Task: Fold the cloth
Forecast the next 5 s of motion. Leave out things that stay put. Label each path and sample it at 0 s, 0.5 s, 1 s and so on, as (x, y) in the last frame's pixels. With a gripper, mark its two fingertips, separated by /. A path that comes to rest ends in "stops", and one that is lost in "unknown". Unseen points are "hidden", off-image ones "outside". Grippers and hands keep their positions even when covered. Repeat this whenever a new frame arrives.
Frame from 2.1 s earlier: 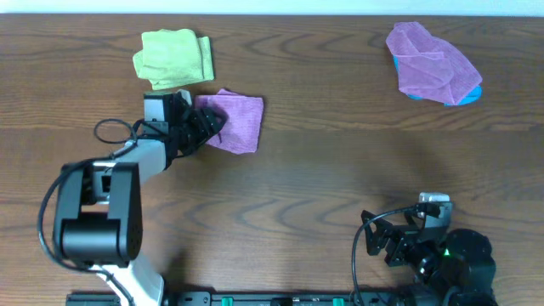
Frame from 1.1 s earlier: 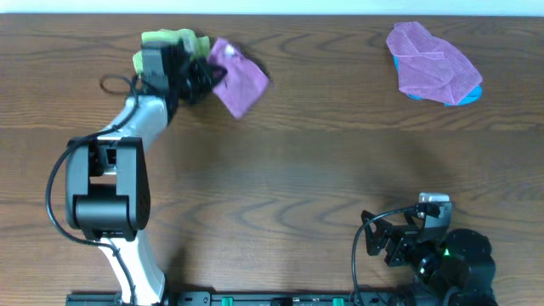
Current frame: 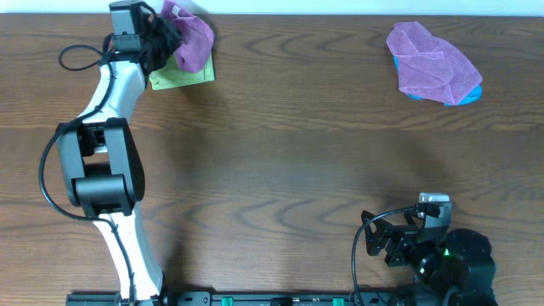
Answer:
small folded purple cloth: (187, 37) (181, 40) (176, 42) (176, 42) (176, 42) (174, 44) stops
robot's left gripper: (176, 33)/(177, 32) (159, 45)/(160, 43) (141, 54)/(154, 41) (128, 54)/(141, 40) (150, 8)/(151, 7) (175, 42)/(176, 41) (173, 50)/(174, 49) (164, 38)/(166, 36) (132, 73)/(171, 63) (120, 108)/(164, 100) (128, 166)/(172, 159)

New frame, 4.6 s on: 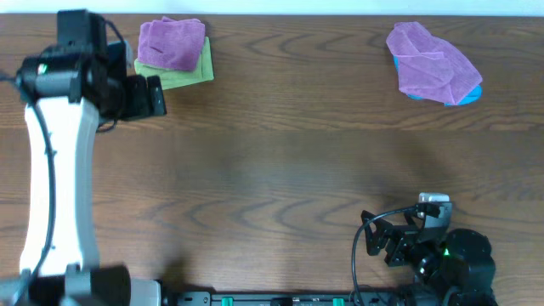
robot's left gripper: (116, 111)/(162, 104) (131, 177)/(174, 171) (138, 200)/(181, 198) (136, 216)/(179, 214) stops
robot's right gripper: (364, 214)/(403, 212) (364, 214)/(403, 212) (364, 214)/(403, 212) (364, 214)/(403, 212) (364, 214)/(403, 212) (364, 214)/(403, 212) (368, 211)/(410, 208) (372, 215)/(414, 210) stops

